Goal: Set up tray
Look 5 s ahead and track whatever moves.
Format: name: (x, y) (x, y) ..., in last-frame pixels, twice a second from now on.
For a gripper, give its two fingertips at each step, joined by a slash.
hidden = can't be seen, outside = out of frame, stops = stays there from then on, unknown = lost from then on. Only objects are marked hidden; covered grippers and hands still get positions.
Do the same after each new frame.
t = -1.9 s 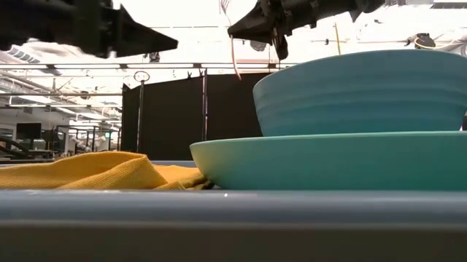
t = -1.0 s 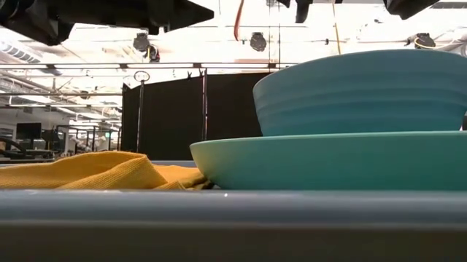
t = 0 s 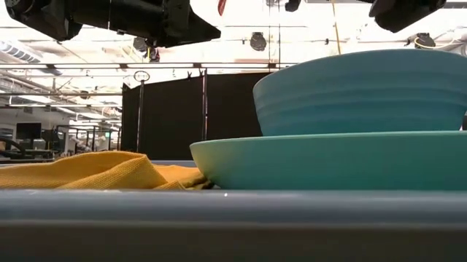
fork with orange handle: (223, 4) (215, 6) (216, 9) (214, 10) (214, 10) (214, 10) (214, 10) (208, 7) (200, 3) (182, 3) (164, 10)
robot's left gripper: (212, 37)/(220, 35) (212, 37)/(220, 34) (208, 39)/(216, 38) (210, 40)/(214, 39) (214, 37)/(215, 37) (216, 36)/(216, 36) (215, 35)/(215, 35) (211, 38)/(211, 38) (209, 18)/(209, 17) (191, 18)/(191, 18) (165, 6)/(165, 5)

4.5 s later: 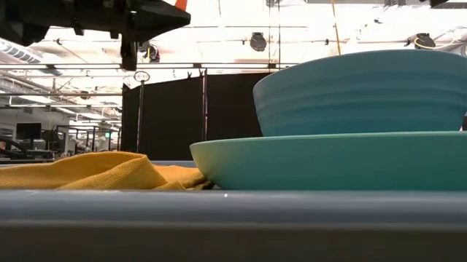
fork with orange handle: (182, 3) (164, 10) (147, 17) (131, 23) (119, 20) (107, 17) (100, 13) (97, 10) stops
robot's left gripper: (191, 18)/(191, 18) (165, 6)/(165, 5) (122, 11)/(122, 11) (104, 45)/(104, 44) (65, 58)/(65, 57) (45, 56)/(45, 55) (31, 51)/(31, 50) (31, 54)/(31, 53) (38, 56)/(38, 55) stops
robot's right gripper: outside outside outside outside outside outside outside outside outside/(179, 1) outside outside

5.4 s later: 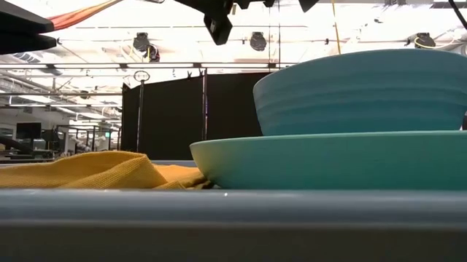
fork with orange handle: (99, 8) (101, 11) (102, 16) (91, 44) (79, 72) (80, 88) (83, 109) (86, 125) (89, 132) (91, 138) (93, 147)
robot's left gripper: (41, 58)/(41, 57) (43, 60)/(42, 58) (40, 65)/(37, 51) outside outside outside outside outside outside outside outside
robot's right gripper: outside outside outside outside (149, 19)/(149, 19) (148, 39)/(148, 39) (150, 46)/(150, 46) (145, 73)/(145, 73) (146, 75)/(146, 75) (140, 100)/(140, 100) (144, 110)/(144, 110)

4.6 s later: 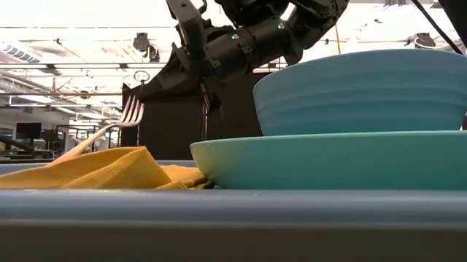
fork with orange handle: (92, 139) (93, 148) (94, 158) hidden hidden hidden hidden hidden hidden hidden hidden
robot's left gripper: outside outside outside outside outside outside outside outside outside (30, 34)/(25, 21) (137, 67)/(138, 59)
robot's right gripper: (140, 99)/(140, 99) (142, 111)/(142, 111) (141, 129)/(141, 129) (145, 136)/(145, 136) (145, 137)/(145, 137) (145, 137)/(147, 139) (135, 121)/(143, 130) (129, 21)/(133, 38) outside outside (319, 32)/(319, 32)

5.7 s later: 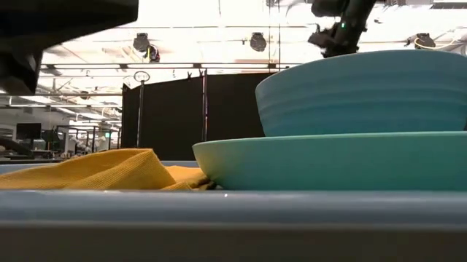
robot's left gripper: (136, 11)/(136, 2) (86, 13)/(86, 7) (49, 19)/(48, 12) (54, 22)/(53, 15) (54, 22)/(53, 15) (53, 21)/(52, 15) (53, 21)/(52, 15) (49, 20)/(48, 13) (48, 15)/(46, 8) (46, 9)/(44, 1) (46, 9)/outside
robot's right gripper: (325, 82)/(325, 82) (333, 128)/(340, 128) (361, 155)/(372, 154) (363, 166)/(375, 166) (362, 167)/(373, 167) (364, 170)/(374, 169) (369, 169)/(370, 169) (359, 168)/(360, 168) (346, 152)/(346, 152) (330, 122)/(330, 122) (312, 98)/(312, 98)

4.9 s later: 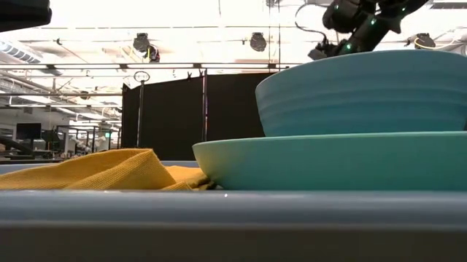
utensil with pink handle: hidden hidden (274, 33) (250, 29) (225, 16) hidden hidden hidden hidden (217, 17) hidden
robot's left gripper: (46, 9)/(44, 0) (47, 9)/(45, 1) (71, 15)/(69, 7) (115, 25)/(116, 19) (176, 27)/(180, 26) (193, 35)/(208, 37) (211, 21)/(232, 24) (223, 20)/(240, 22) (222, 19)/(238, 21) (222, 22)/(226, 23) (217, 13)/(218, 13)
robot's right gripper: (317, 103)/(317, 103) (289, 71)/(289, 71) (267, 11)/(267, 11) outside outside outside outside outside outside outside outside

